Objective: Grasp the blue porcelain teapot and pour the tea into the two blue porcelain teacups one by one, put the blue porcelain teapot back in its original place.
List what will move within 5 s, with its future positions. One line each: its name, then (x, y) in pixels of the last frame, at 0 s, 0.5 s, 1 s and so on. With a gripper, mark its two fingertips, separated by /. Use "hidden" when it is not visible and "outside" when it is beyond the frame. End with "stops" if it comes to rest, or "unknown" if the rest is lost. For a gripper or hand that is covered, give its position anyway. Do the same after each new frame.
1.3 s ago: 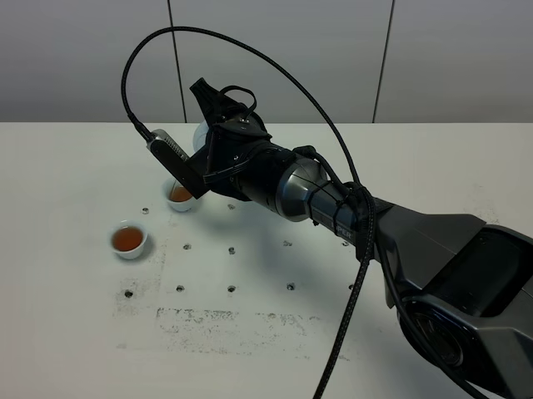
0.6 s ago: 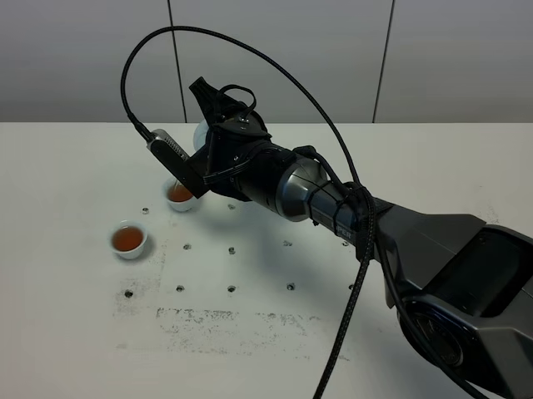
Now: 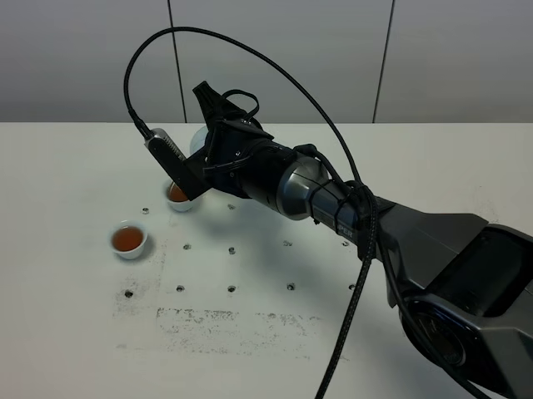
pale blue porcelain teapot: (212, 146) (197, 140) (187, 132) (212, 160) (225, 180) (236, 176) (262, 162) (305, 188) (341, 214) (352, 222) (352, 224)
black robot gripper: (228, 145)/(234, 137) (220, 143)/(225, 136) (213, 141)/(219, 134) (230, 177)/(238, 172) (240, 198)/(249, 193) (251, 194)/(260, 190) (278, 181)/(286, 177) (319, 210)/(327, 207) (354, 237)/(363, 235) (365, 246)/(373, 244) (364, 248)/(372, 246)

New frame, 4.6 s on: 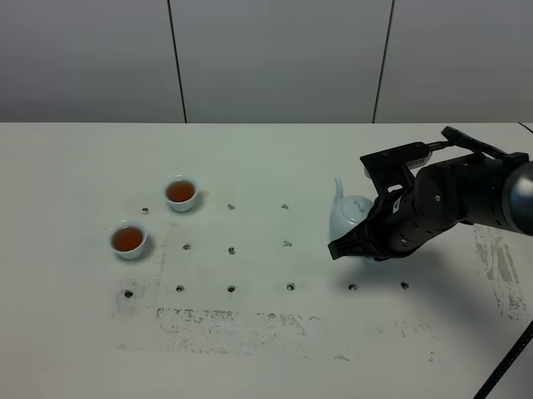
black robot gripper: (366, 247)/(374, 244) (364, 248)/(373, 246) (359, 245)/(387, 246) (356, 244)/(395, 246) outside outside outside outside outside outside outside

